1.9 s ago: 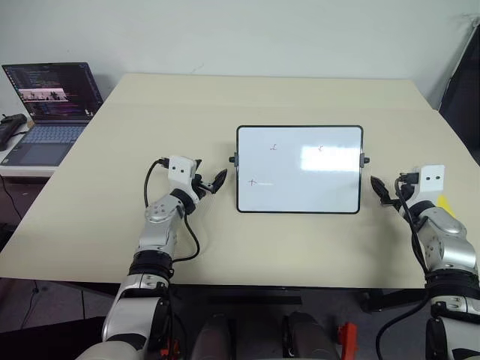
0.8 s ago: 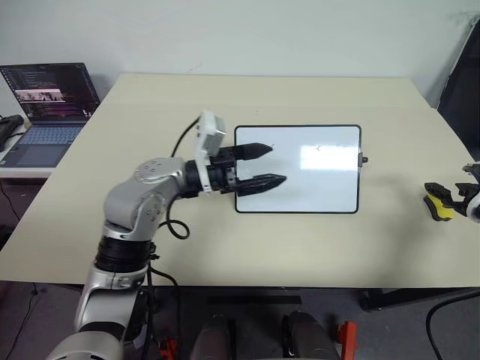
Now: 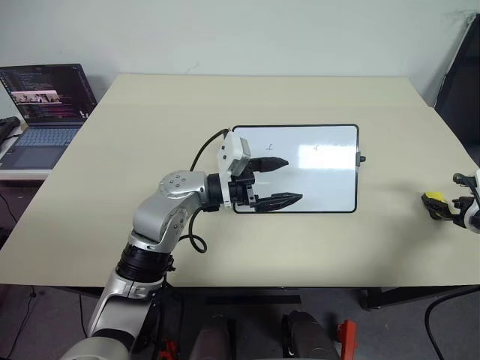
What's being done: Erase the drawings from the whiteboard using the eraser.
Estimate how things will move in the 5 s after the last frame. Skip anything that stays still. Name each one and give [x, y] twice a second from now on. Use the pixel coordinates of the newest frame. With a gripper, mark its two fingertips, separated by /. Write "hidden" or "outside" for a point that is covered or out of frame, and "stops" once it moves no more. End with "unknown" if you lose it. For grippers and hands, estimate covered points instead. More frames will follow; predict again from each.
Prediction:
yellow and black eraser: [436, 205] [436, 205] [333, 147] [257, 161] [253, 193] [260, 191] [325, 174] [368, 172] [334, 158] [300, 145] [284, 138]
left gripper: [289, 163]/[303, 196] [293, 156]/[307, 189] [233, 173]/[248, 203] [199, 191]/[215, 218] [202, 186]/[218, 213] [205, 176]/[221, 204] [201, 161]/[217, 189] [197, 154]/[213, 182] [199, 155]/[216, 182] stops
right gripper: [422, 197]/[451, 200] [429, 202]/[443, 200] [325, 153]/[336, 137] [253, 166]/[261, 152] [251, 199]/[256, 185] [254, 197]/[260, 182] [316, 180]/[325, 164] [358, 177]/[370, 163] [326, 164]/[337, 150] [293, 151]/[304, 137] [280, 144]/[288, 130]

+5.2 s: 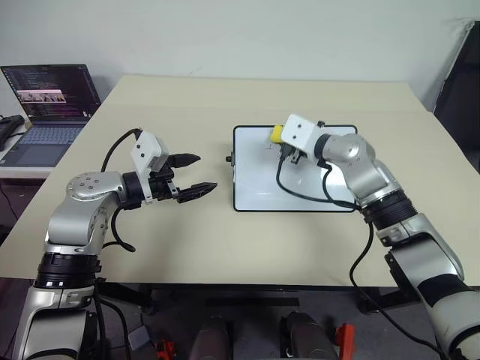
yellow and black eraser: [283, 137] [262, 177] [295, 175] [377, 165] [383, 158] [378, 149] [354, 146] [329, 143] [293, 165] [321, 143] [298, 160]
left gripper: [200, 158]/[217, 184] [203, 157]/[220, 184] [198, 149]/[215, 177] [202, 143]/[220, 172] [205, 141]/[222, 170] [205, 136]/[223, 164] stops
right gripper: [279, 143]/[287, 129] [259, 183]/[265, 169] [287, 181]/[293, 164] [366, 172]/[377, 156] [373, 165]/[384, 149] [369, 156]/[380, 141] [345, 152]/[357, 138] [324, 149]/[335, 136] [290, 171]/[299, 158] [316, 149]/[326, 136] [295, 166]/[304, 153]

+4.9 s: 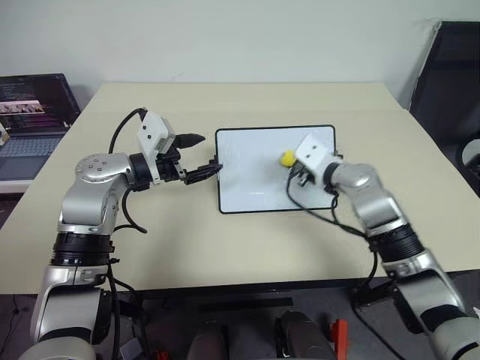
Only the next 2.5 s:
yellow and black eraser: [292, 160] [323, 157] [431, 200] [437, 199] [439, 200] [446, 202]
left gripper: [205, 139]/[223, 166] [211, 138]/[229, 166] [269, 151]/[281, 183] [257, 151]/[269, 183] [195, 138]/[217, 159] [183, 164]/[211, 172]
right gripper: [289, 166]/[298, 154] [315, 163]/[328, 151] [425, 200]/[438, 193] [421, 193]/[445, 191] [398, 181]/[429, 176] [382, 191]/[411, 186]

